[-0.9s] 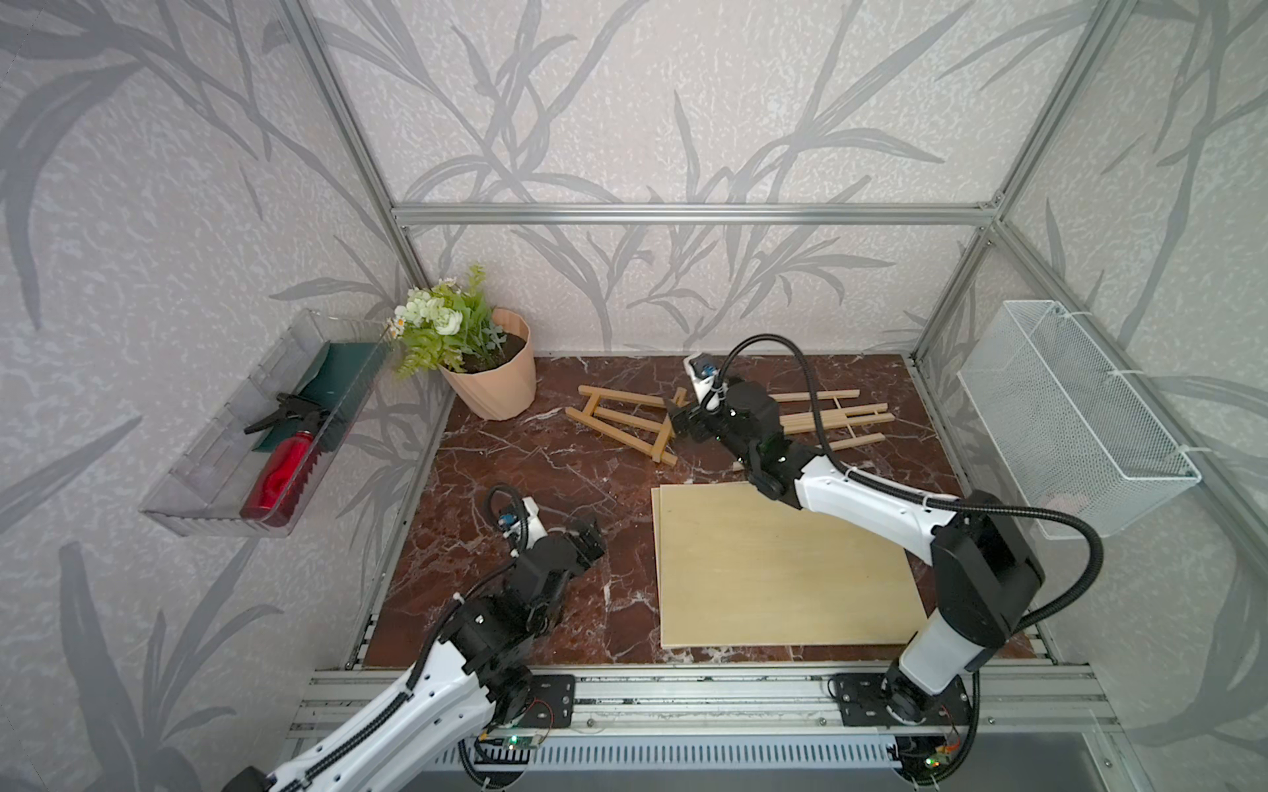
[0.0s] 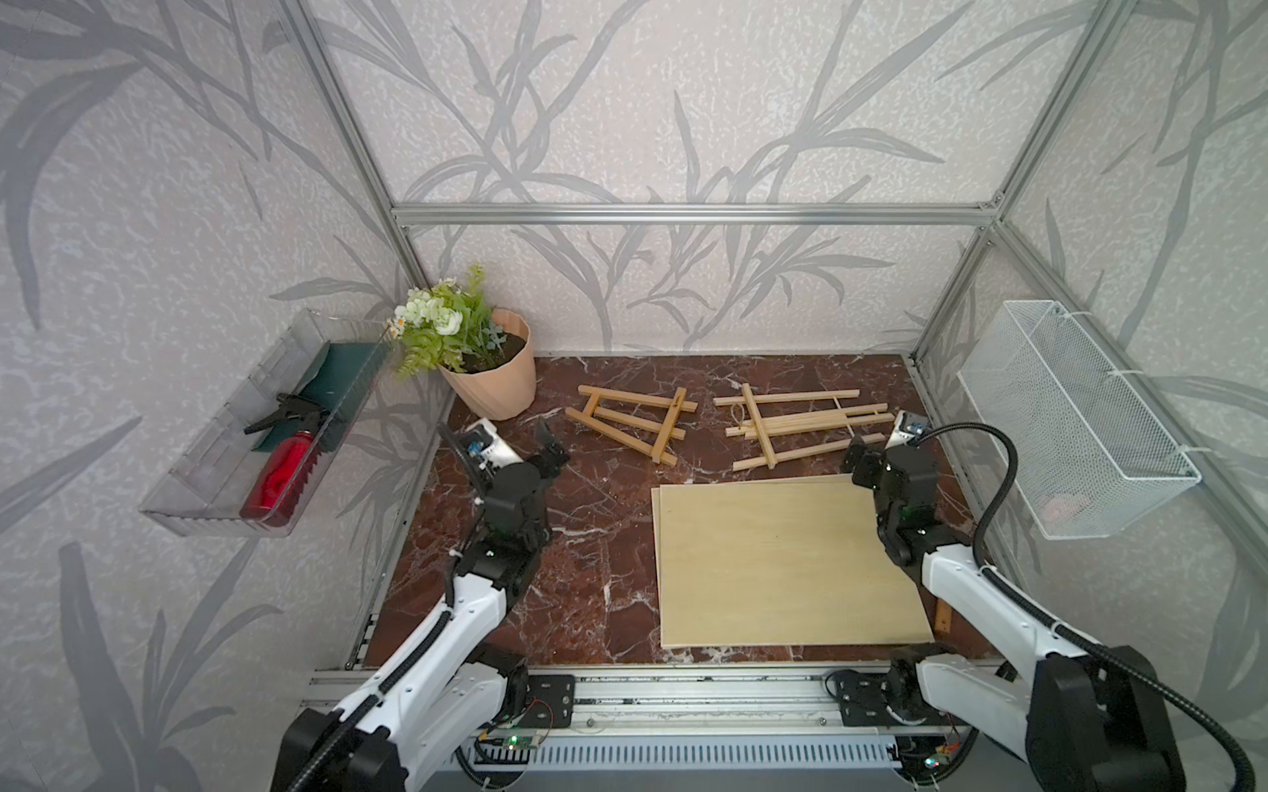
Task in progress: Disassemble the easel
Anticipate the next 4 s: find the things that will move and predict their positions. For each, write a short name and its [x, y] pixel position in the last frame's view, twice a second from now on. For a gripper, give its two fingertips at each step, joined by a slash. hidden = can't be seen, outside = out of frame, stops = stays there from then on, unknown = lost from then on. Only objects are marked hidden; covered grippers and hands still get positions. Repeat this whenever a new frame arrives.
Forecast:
robot's left gripper: [492, 447]/[540, 419] [471, 435]/[523, 413] [471, 466]/[520, 450] [485, 463]/[534, 451] stops
robot's right gripper: [856, 436]/[910, 451] [837, 459]/[890, 459] [832, 464]/[882, 461] [832, 463]/[881, 464] [817, 468]/[863, 464] stops

